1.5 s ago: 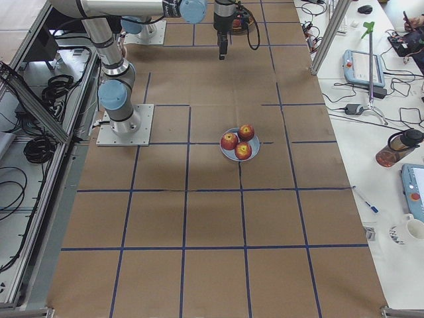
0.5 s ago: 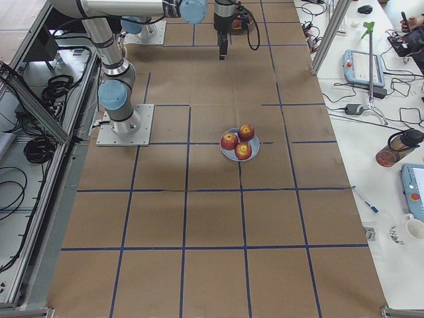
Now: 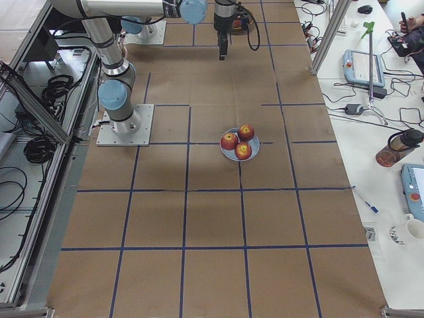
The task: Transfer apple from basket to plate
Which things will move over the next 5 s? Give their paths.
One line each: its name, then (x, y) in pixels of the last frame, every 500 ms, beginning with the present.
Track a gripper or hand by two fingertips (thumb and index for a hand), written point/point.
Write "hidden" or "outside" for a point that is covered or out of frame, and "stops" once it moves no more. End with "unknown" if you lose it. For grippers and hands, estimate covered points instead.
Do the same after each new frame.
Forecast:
red-yellow apple: (236, 23) (236, 23) (236, 23) (236, 23) (236, 23) (236, 23) (236, 23) (236, 23) (236, 25) (236, 26) (236, 35)
human hand: (404, 21)/(400, 23) (401, 16)/(396, 19) (397, 11)/(392, 15) (393, 8)/(388, 11) (387, 6)/(383, 7) (385, 7)/(381, 7) (386, 9)/(382, 9) (387, 11)/(383, 12) (391, 18)/(387, 19) (396, 25)/(392, 26) (399, 31)/(395, 32)
robot's left gripper: outside/(218, 0) (225, 3)/(220, 12) (227, 7)/(222, 15) (232, 13)/(227, 21) (240, 13)/(235, 21) (239, 16)/(235, 24) (238, 20)/(234, 27) (238, 21)/(234, 28) (239, 21)/(236, 25) (239, 21)/(237, 25) (239, 32)/(238, 37)

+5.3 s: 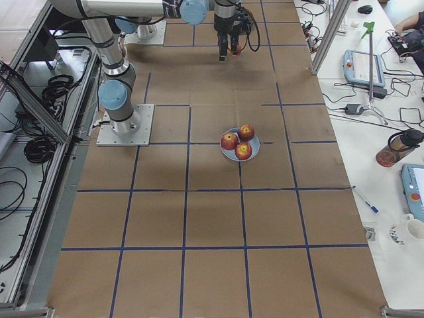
red-yellow apple: (235, 48) (235, 56) (234, 64) (235, 68) stops
robot's left gripper: (237, 49)/(236, 55) (237, 63)/(236, 69) (236, 67)/(235, 73) (236, 65)/(235, 74) (237, 52)/(236, 62) (233, 20)/(231, 30) outside/(220, 1) outside stops
robot's right gripper: (220, 47)/(222, 60) (220, 47)/(222, 60) (220, 47)/(222, 60) (220, 47)/(222, 60) (220, 47)/(222, 60) (220, 47)/(222, 60) (222, 45)/(223, 58) (230, 41)/(231, 53) (235, 46)/(235, 57) (236, 52)/(236, 63) (236, 62)/(236, 72)

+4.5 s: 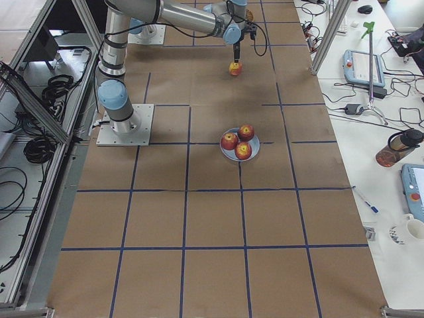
red-yellow apple: (235, 68) (236, 68) (238, 67) (239, 70) (241, 83) (242, 97) (242, 109) (242, 120) (242, 132) stops
robot's right gripper: (236, 52)/(236, 63) (236, 62)/(236, 72) (236, 66)/(236, 76) (240, 65)/(240, 71) (241, 69)/(242, 75) (242, 94)/(244, 102) (238, 122)/(242, 130) (238, 129)/(242, 137) (239, 130)/(243, 139) (240, 124)/(246, 139) (237, 96)/(243, 110)

